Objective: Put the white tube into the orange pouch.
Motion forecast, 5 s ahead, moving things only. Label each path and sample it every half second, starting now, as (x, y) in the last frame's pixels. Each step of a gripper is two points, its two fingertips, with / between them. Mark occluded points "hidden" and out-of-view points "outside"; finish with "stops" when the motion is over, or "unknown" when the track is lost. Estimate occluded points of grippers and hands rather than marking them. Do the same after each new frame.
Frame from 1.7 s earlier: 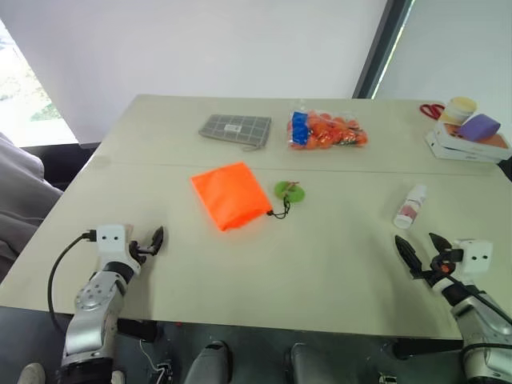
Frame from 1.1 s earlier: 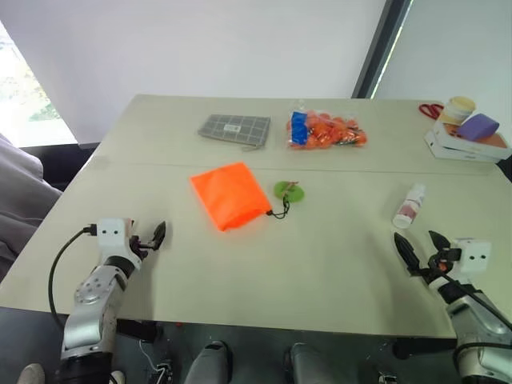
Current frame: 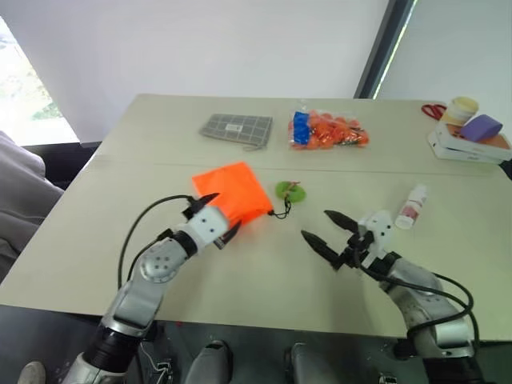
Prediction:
white tube with pink label: (410, 207) (410, 207) (410, 206) (410, 207) (409, 206) (373, 217) (295, 237) (280, 230) (283, 221) (267, 219) (252, 222)
orange drawstring pouch: (233, 195) (231, 195) (230, 194) (231, 195) (232, 195) (232, 195) (235, 194) (235, 195) (233, 197) (230, 204) (227, 212)
left gripper: (220, 193)/(242, 221) (228, 200)/(242, 219) (235, 206)/(242, 215) (237, 207)/(242, 214) (238, 208)/(242, 214) (239, 207)/(243, 213) (242, 207)/(246, 212) (243, 211)/(247, 216) (243, 215)/(247, 221) (243, 216)/(247, 222) (245, 220)/(249, 226)
right gripper: (301, 230)/(323, 210) (307, 218)/(332, 202) (327, 198)/(358, 188) (369, 206)/(398, 200) (396, 212)/(420, 209) (368, 229)/(385, 225) (295, 251)/(312, 240) (277, 241)/(292, 231) (276, 229)/(289, 220) (263, 224)/(273, 215) (253, 226)/(262, 217)

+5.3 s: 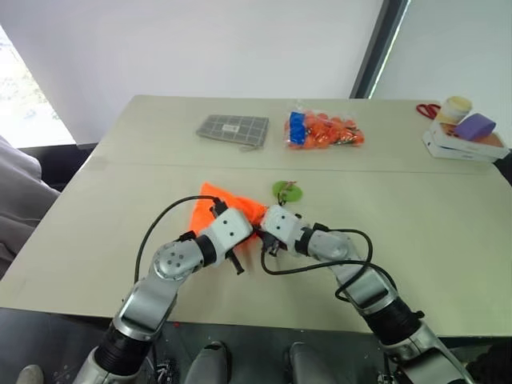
white tube with pink label: (248, 225) (234, 232) (234, 234) (227, 239) (226, 242) hidden hidden hidden hidden hidden hidden
orange drawstring pouch: (226, 217) (219, 230) (225, 233) (221, 235) (221, 239) (226, 241) (230, 240) (230, 239) (226, 240) stops
green leaf drawstring charm: (287, 191) (287, 193) (286, 198) (277, 211) (272, 216) (288, 202) (310, 176) (304, 166) (298, 165) (291, 166) (284, 170)
left gripper: (246, 224)/(250, 230) (242, 229)/(246, 234) (238, 237)/(244, 239) (216, 245)/(228, 256) (212, 235)/(225, 254) (212, 212)/(228, 228) (237, 200)/(257, 220) (267, 190)/(292, 218) (260, 194)/(279, 214) (259, 198)/(272, 214) (267, 206)/(273, 222)
right gripper: (252, 230)/(261, 220) (237, 237)/(246, 226) (254, 258)/(267, 223) (270, 231)/(288, 207) (274, 217)/(290, 206) (292, 204)/(299, 200) (313, 179)/(323, 177) (307, 169)/(318, 169) (302, 167)/(313, 167) (296, 169)/(306, 169) (289, 172)/(300, 171)

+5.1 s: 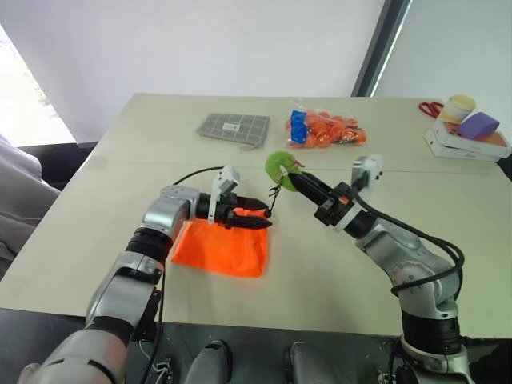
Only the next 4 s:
green leaf drawstring charm: (283, 170) (282, 172) (282, 173) (284, 170) (281, 172) (280, 175) (309, 175) (317, 181) (297, 191)
left gripper: (269, 207)/(273, 224) (270, 212)/(273, 222) (271, 212)/(273, 220) (269, 210)/(273, 229) (268, 211)/(273, 228) (270, 215)/(271, 222) (263, 248)/(264, 254) (256, 263)/(256, 270) (243, 215)/(250, 234)
right gripper: (288, 173)/(298, 172) (287, 175)/(297, 174) (286, 175)/(297, 174) (289, 172)/(299, 171) (286, 174)/(296, 173) (284, 178)/(294, 176) (314, 174)/(322, 172) (318, 179)/(324, 175) (310, 191)/(328, 183)

